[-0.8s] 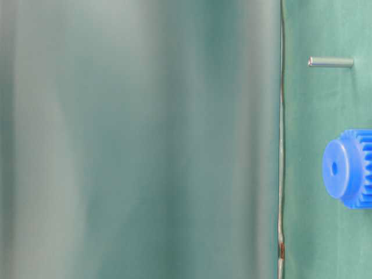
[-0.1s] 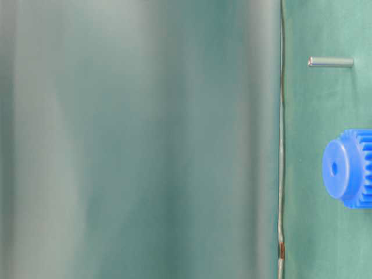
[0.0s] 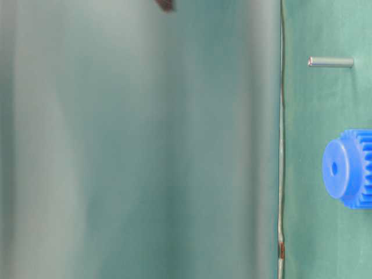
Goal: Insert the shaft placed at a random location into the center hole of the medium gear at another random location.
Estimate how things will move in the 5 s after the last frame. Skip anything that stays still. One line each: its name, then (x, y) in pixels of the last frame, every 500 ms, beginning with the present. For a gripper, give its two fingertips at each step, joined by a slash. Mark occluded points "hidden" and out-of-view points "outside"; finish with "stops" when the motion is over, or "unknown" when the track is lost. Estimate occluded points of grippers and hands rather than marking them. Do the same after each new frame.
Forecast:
silver metal shaft: (331, 62) (331, 62) (331, 62) (325, 61) (319, 60) (304, 67) (283, 79) (286, 137) (294, 171) (307, 173) (314, 173)
black robot gripper: (169, 10)/(172, 9) (289, 59)/(277, 57) (324, 67)/(308, 62) (312, 66)/(303, 62) (301, 65)/(297, 62) (284, 71)/(283, 69) (264, 83)/(263, 80) (265, 141)/(265, 138) (271, 176)/(272, 172) (283, 178)/(285, 174) (292, 180)/(293, 175)

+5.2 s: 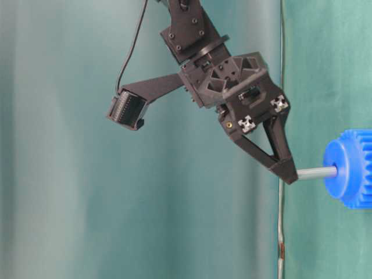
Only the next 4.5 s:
silver metal shaft: (314, 173) (301, 167) (307, 170) (331, 169) (349, 169) stops
black robot gripper: (293, 182)/(294, 176) (279, 174)/(280, 170) (285, 176)/(286, 171) (310, 174)/(310, 170) (331, 176)/(329, 170) (331, 176)/(329, 170) (332, 180)/(324, 168) (268, 177)/(263, 164) (245, 126)/(243, 118) (234, 67)/(233, 63)

